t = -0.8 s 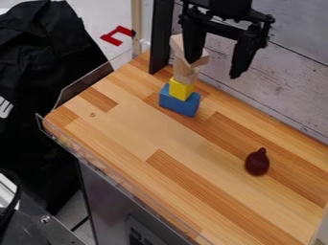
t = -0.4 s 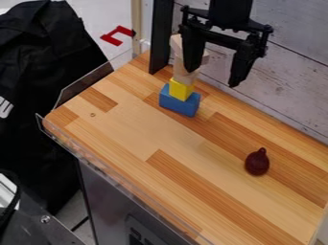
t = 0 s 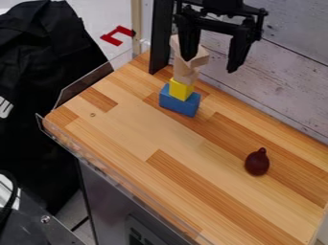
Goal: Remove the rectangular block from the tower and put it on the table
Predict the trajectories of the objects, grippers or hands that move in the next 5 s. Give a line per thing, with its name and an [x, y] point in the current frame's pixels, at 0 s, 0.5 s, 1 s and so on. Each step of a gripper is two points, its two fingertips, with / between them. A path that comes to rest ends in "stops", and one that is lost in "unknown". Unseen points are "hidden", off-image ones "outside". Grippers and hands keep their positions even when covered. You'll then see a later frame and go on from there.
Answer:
rectangular natural wood block: [190, 50] [190, 50] [190, 50] [190, 50] [190, 50] [189, 49] [188, 49] [181, 53] [170, 72] [159, 110] [152, 123]
black robot gripper: [187, 60]/[231, 72] [178, 58]/[225, 59] [175, 55]/[220, 50] [174, 52]/[214, 43] [173, 55]/[211, 44] [176, 57]/[206, 47] [178, 57]/[202, 50] [171, 62]/[195, 53] [159, 82]/[183, 71] [148, 121]/[173, 110] [143, 134]/[165, 120]

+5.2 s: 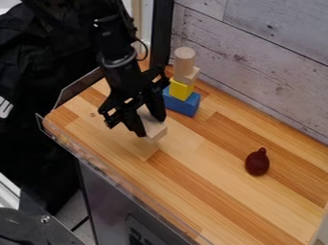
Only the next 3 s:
rectangular natural wood block: [149, 125] [144, 128] [144, 129] [144, 132] stops
black robot gripper: [141, 136]/[161, 121] [138, 139]/[156, 124] [139, 141]/[157, 125] [136, 145]/[160, 122] [134, 123]/[164, 102] [150, 74]/[196, 67] [151, 68]/[199, 69]

